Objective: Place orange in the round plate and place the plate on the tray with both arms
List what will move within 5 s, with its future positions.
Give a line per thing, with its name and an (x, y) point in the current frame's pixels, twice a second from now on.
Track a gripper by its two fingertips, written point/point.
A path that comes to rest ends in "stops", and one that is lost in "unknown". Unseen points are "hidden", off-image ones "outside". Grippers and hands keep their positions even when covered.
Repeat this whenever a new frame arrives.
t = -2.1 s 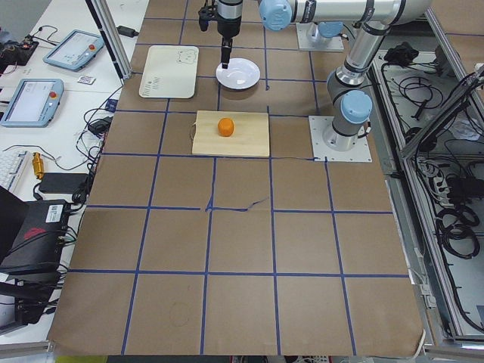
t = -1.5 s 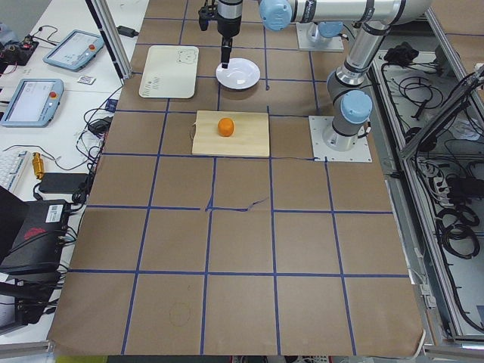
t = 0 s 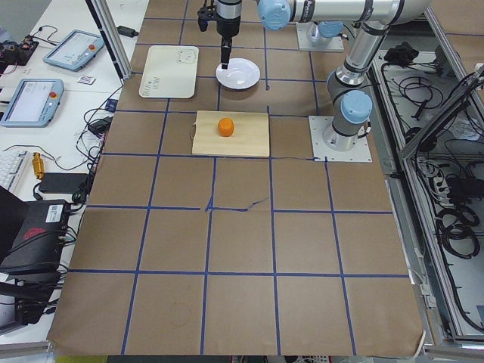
orange: (225, 127) (225, 127) (225, 127) (225, 127) (225, 127) (225, 127) (225, 127) (226, 127) (229, 114) (232, 94) (236, 73)
robot's left gripper: (226, 70)/(227, 54) (220, 67)/(221, 51) (219, 66)/(220, 50) (219, 68)/(220, 52) (216, 91)/(217, 76) (221, 118)/(222, 103) (225, 131)/(226, 116) (227, 135)/(229, 121) (224, 126)/(225, 114) (228, 92)/(227, 82) (238, 76)/(235, 67)

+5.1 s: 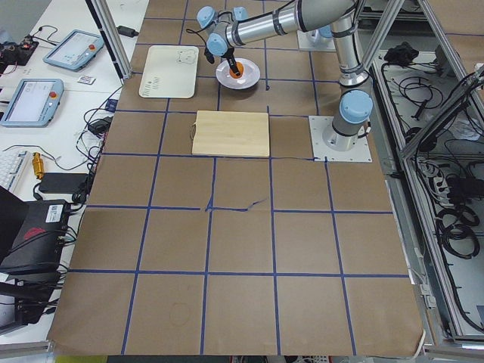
orange: (236, 70) (238, 72) (240, 73) (240, 73) (240, 73) (240, 73) (239, 74) (236, 75) (233, 76) (226, 70) (200, 64)
white round plate: (237, 73) (237, 73) (237, 73) (237, 73) (237, 73) (237, 73) (237, 73) (236, 73) (235, 72) (227, 67) (202, 62)
robot's left gripper: (239, 75)/(236, 66) (241, 74)/(237, 65) (223, 67)/(217, 54) (209, 56)/(208, 42) (212, 52)/(214, 37) (217, 61)/(219, 46) (225, 61)/(227, 46) stops
robot's right gripper: outside outside (230, 2)/outside (228, 28)/(229, 23) (228, 49)/(229, 46) (232, 60)/(232, 59) (233, 67)/(232, 65) (233, 69)/(233, 69) (233, 68)/(233, 68) (225, 64)/(224, 64) (204, 57)/(204, 57)

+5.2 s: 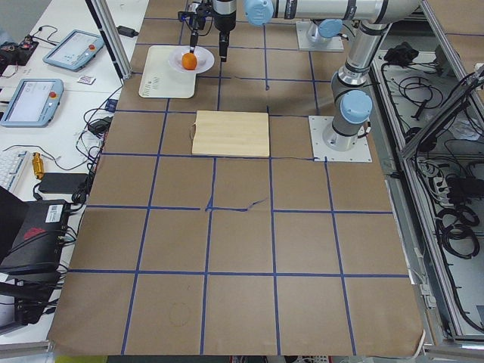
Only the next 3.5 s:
orange: (189, 61) (181, 66) (174, 70) (170, 73) stops
white round plate: (191, 60) (183, 64) (175, 68) (172, 70) stops
robot's right gripper: (192, 58)/(192, 58) (173, 60)/(174, 60) (173, 62)/(173, 62) (172, 60)/(175, 60) (174, 47)/(178, 44) (193, 23)/(198, 17) (218, 1)/outside outside

